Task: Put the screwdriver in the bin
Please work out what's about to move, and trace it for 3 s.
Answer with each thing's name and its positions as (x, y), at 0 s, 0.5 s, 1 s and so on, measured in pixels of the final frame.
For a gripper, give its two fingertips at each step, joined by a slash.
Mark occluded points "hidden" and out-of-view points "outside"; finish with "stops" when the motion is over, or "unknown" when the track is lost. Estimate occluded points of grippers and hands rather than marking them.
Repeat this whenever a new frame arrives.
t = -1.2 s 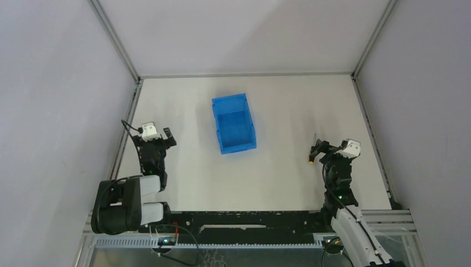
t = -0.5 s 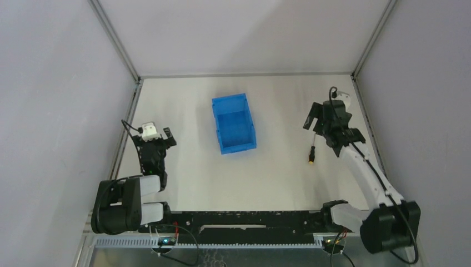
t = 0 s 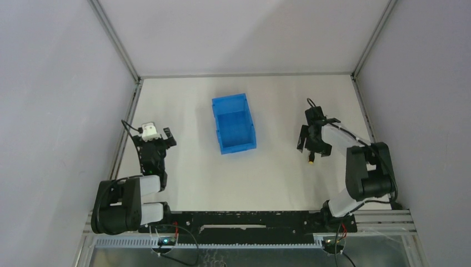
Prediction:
black and yellow screwdriver: (313, 151) (311, 150) (284, 119) (238, 120) (237, 129) stops
right gripper: (300, 150)/(324, 156) (308, 152)/(312, 153) (281, 122)/(287, 123) (236, 124)/(242, 122) (233, 132)/(243, 130) (231, 129)/(250, 126) (234, 119)/(262, 117)

